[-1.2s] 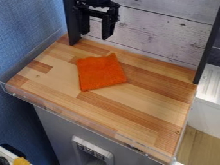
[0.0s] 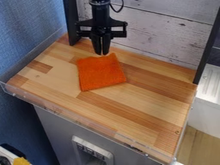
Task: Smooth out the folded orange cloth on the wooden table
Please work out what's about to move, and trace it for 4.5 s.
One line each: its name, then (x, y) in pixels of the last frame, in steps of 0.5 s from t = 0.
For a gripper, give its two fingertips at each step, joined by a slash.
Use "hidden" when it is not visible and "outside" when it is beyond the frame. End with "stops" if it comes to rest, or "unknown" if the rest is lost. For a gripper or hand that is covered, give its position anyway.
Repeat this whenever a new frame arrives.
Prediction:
black robot gripper: (99, 54)/(105, 54) (103, 70)/(108, 70) (106, 77)/(111, 77) (105, 78)/(110, 78) (103, 80)/(107, 80) (114, 84)/(119, 84) (132, 91)/(137, 92) (140, 96)/(148, 98) (145, 95)/(156, 99) (146, 75)/(172, 84)

